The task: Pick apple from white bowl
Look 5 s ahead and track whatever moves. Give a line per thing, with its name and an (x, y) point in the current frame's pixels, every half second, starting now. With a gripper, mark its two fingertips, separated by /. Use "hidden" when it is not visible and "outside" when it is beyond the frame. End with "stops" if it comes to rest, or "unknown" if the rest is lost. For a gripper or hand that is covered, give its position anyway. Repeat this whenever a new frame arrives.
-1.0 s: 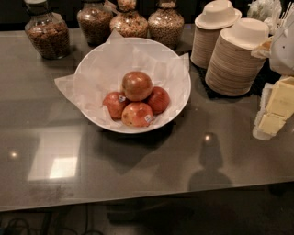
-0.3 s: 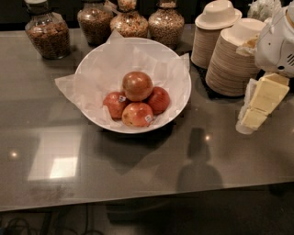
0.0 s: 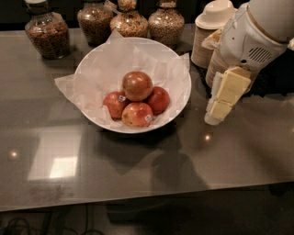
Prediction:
robot gripper with yellow fingers: (211, 121)/(204, 45) (190, 117)/(182, 44) (187, 114)/(181, 42) (168, 107)/(163, 40) (158, 103)/(154, 45) (152, 99)/(150, 52) (149, 97)/(146, 59) (142, 100)/(139, 62) (136, 106)/(130, 64) (131, 105)/(125, 69) (127, 100)/(125, 73)

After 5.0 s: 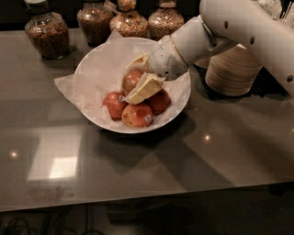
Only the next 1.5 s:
large red-green apple: (137, 85) (137, 85) (135, 80) (136, 61)
robot gripper with yellow fingers: (127, 100)/(125, 73) (127, 100)/(125, 74) (125, 96)/(123, 68) (129, 79)/(122, 47)

